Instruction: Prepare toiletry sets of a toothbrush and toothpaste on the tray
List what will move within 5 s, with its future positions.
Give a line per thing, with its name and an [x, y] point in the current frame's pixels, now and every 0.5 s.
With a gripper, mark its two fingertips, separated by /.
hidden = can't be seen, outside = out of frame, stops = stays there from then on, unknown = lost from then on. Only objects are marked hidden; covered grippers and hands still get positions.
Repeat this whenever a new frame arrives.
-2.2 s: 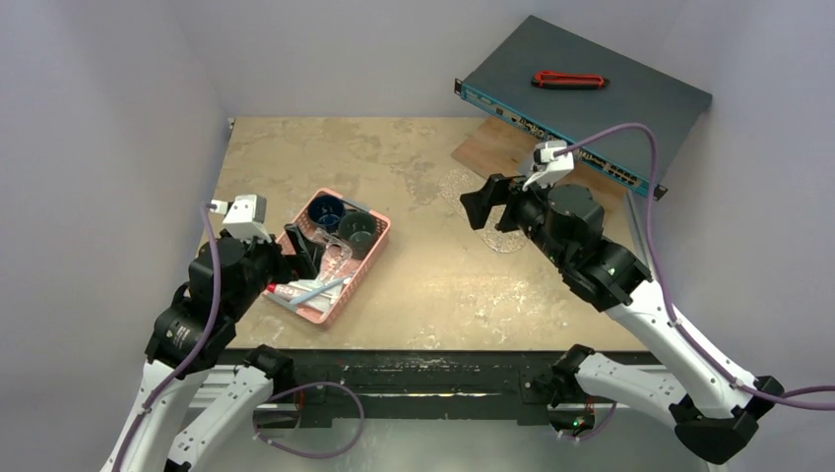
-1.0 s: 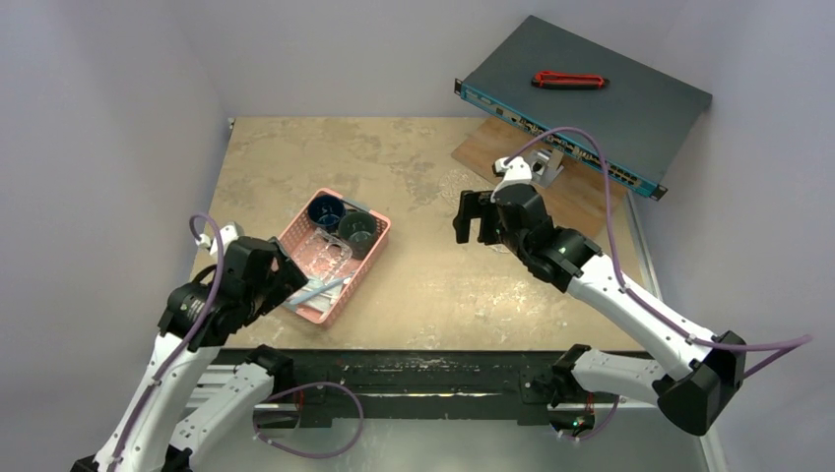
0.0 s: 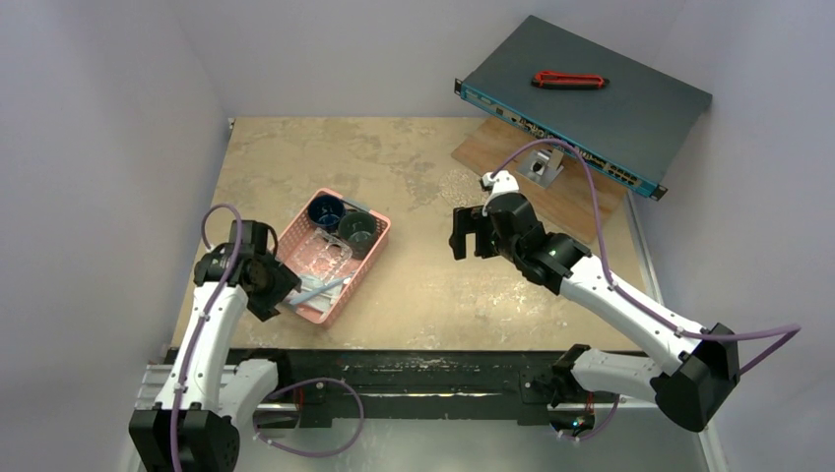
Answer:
pink plastic basket: [327, 257] [327, 257] [331, 256] [340, 250] [366, 248] [394, 248] [408, 253] [394, 249] [383, 244] [375, 239] [367, 235]
dark green mug: [357, 232] [357, 232] [362, 231] [375, 229] [403, 236] [433, 246] [443, 258] [432, 256] [422, 250] [413, 243] [405, 236]
dark blue mug: [326, 213] [326, 213] [331, 210] [346, 207] [381, 210] [420, 214] [436, 223] [428, 222] [417, 216] [406, 210] [395, 203]
robot's left gripper: [278, 311]/[296, 291] [285, 308]/[295, 297] [289, 307]/[293, 302] [296, 298]/[301, 294] [321, 280]/[327, 277] [337, 270]/[343, 269] [341, 270]/[347, 270] [327, 258]/[332, 256] [308, 252]/[313, 250] [302, 252]/[308, 247] [292, 248]/[313, 235]
robot's right gripper: [452, 240]/[488, 233] [449, 241]/[485, 234] [450, 244]/[486, 236] [450, 244]/[485, 237] [451, 245]/[487, 237] [454, 249]/[490, 241] [454, 252]/[490, 243] [457, 243]/[494, 237] [470, 220]/[506, 223] [465, 213]/[498, 218] [461, 202]/[491, 208]

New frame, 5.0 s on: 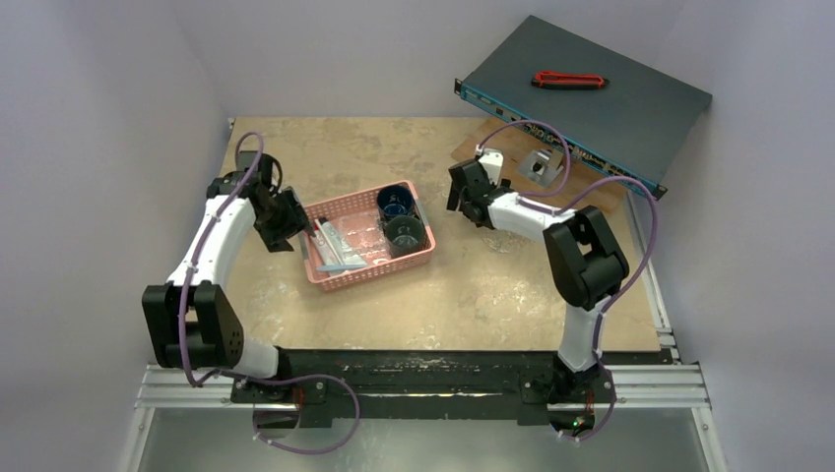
pink plastic basket: [367, 235] [367, 235] [367, 235] [367, 235] [367, 235] [367, 235] [365, 235] [360, 236] [348, 237] stops
clear textured oval tray: [483, 211] [483, 211] [483, 212] [485, 215] [485, 223] [486, 244] [487, 267] [482, 285] [462, 304] [450, 316] [440, 326]
dark green mug: [404, 236] [404, 236] [404, 236] [404, 236] [404, 236] [404, 236] [403, 237] [399, 240] [382, 253] stops
dark blue mug: [395, 203] [395, 203] [395, 203] [395, 203] [395, 203] [395, 203] [395, 204] [394, 207] [389, 220] stops
robot's left gripper: [292, 248]/[313, 235] [298, 250]/[334, 235] [299, 251]/[335, 238] [299, 250]/[335, 237] [296, 249]/[332, 236] [293, 248]/[330, 236] [291, 248]/[328, 235] [288, 247]/[326, 235] stops
robot's right gripper: [461, 202]/[491, 208] [458, 185]/[488, 193] [462, 189]/[491, 196] [461, 194]/[490, 199] [458, 213]/[489, 214] [455, 237]/[486, 237] [456, 258]/[488, 259] [452, 277]/[484, 277] [431, 302]/[463, 296] [412, 326]/[442, 314] [414, 334]/[447, 319]

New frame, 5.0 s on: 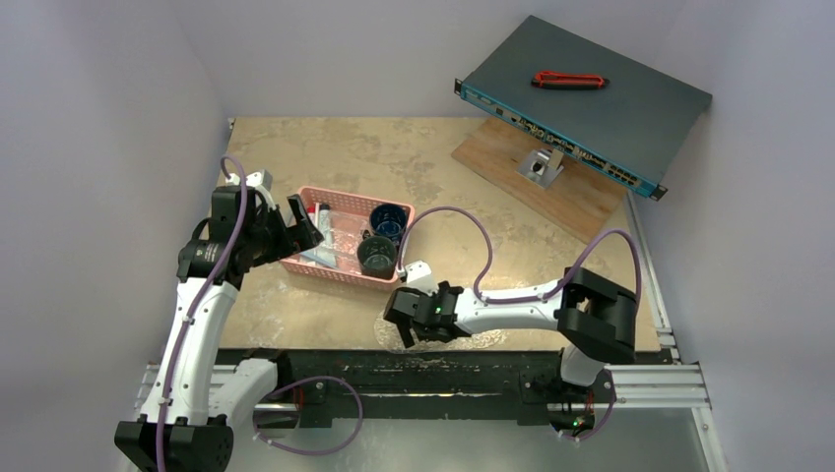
pink plastic basket: [347, 237] [347, 237] [346, 237] [346, 237] [346, 237] [346, 237] [357, 235] [382, 228] [410, 227] [414, 227] [418, 228]
dark green mug: [377, 257] [377, 257] [377, 257] [377, 257] [377, 257] [377, 257] [391, 251] [419, 241] [446, 236] [451, 237] [455, 238]
dark blue mug: [388, 222] [388, 222] [386, 222] [386, 222] [386, 222] [386, 222] [398, 218] [421, 208] [446, 203] [451, 205] [457, 207]
robot's right gripper: [412, 333]/[445, 319] [409, 302]/[445, 292] [409, 247]/[441, 248] [405, 235]/[427, 238] [406, 235]/[424, 238] [406, 238]/[418, 240] [415, 233]/[416, 233] [446, 219]/[447, 219] [471, 215]/[472, 215] [484, 217]/[486, 217] [491, 212]/[512, 212]

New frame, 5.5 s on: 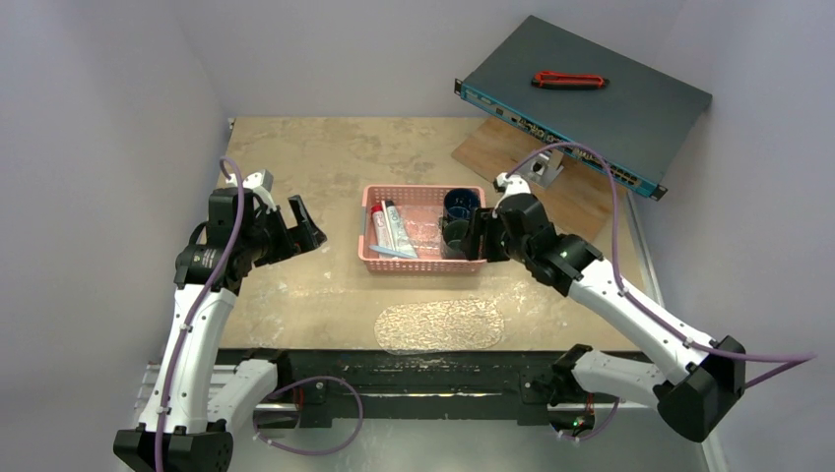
clear textured oval tray: [440, 326] [440, 326] [440, 326] [440, 326] [439, 326] [434, 326] [426, 325] stops
robot's right gripper: [461, 245]/[484, 243] [425, 289]/[447, 284] [394, 323]/[417, 315] [379, 333]/[401, 325] [373, 335]/[395, 326] [362, 330]/[384, 321] [353, 326]/[374, 317] [357, 322]/[379, 311] [376, 284]/[401, 271] [425, 247]/[446, 238] [443, 240]/[459, 232]

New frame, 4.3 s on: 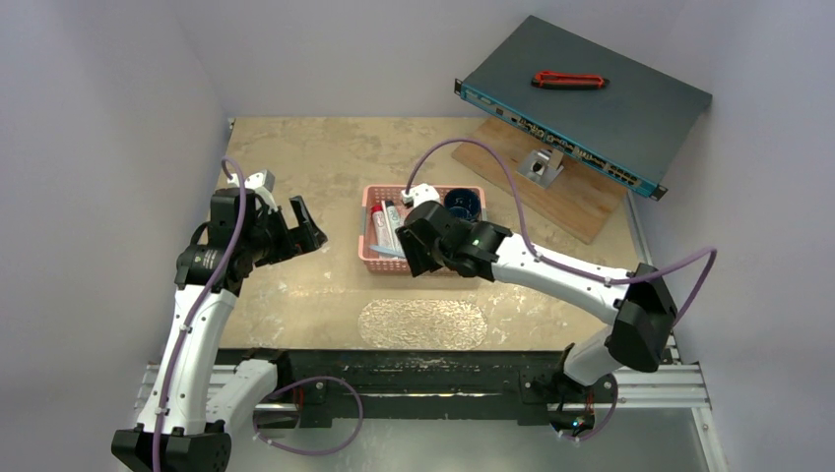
robot's left gripper: [286, 249]/[325, 237] [286, 249]/[325, 237] [287, 249]/[325, 237] [288, 249]/[326, 238] [288, 249]/[326, 238] [288, 249]/[326, 238] [287, 248]/[326, 238] [285, 249]/[324, 237] [268, 256]/[308, 240] [257, 257]/[298, 239] [256, 258]/[297, 239]
robot's right gripper: [412, 260]/[435, 249] [439, 239]/[457, 231] [443, 245]/[458, 238] [445, 250]/[451, 246] [444, 249]/[445, 249] [450, 241]/[451, 241] [452, 231]/[453, 231] [415, 266]/[416, 265] [393, 306]/[394, 305] [381, 330]/[381, 328] [366, 331]/[366, 330]

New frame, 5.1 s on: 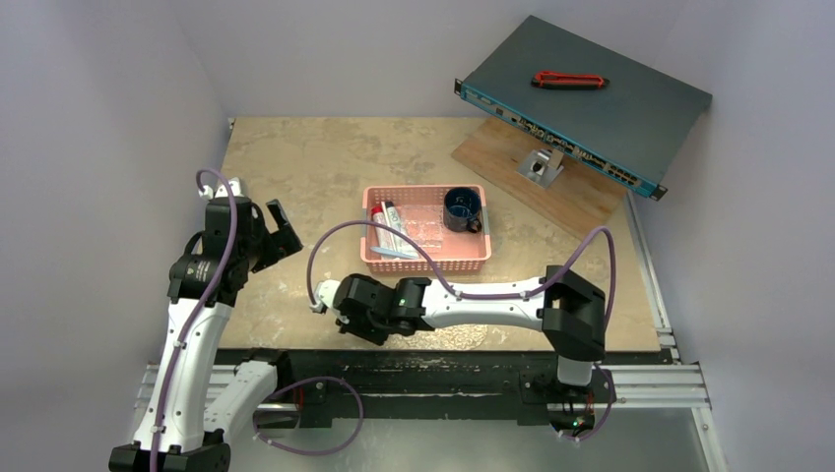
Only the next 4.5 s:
robot's right gripper: [366, 333]/[367, 331] [367, 335]/[368, 332] [359, 332]/[364, 320] [385, 270]/[396, 257] [426, 223]/[442, 216] [436, 200]/[453, 196] [439, 201]/[453, 199] [443, 204]/[449, 203] [444, 204]/[444, 204] [449, 189]/[449, 189]

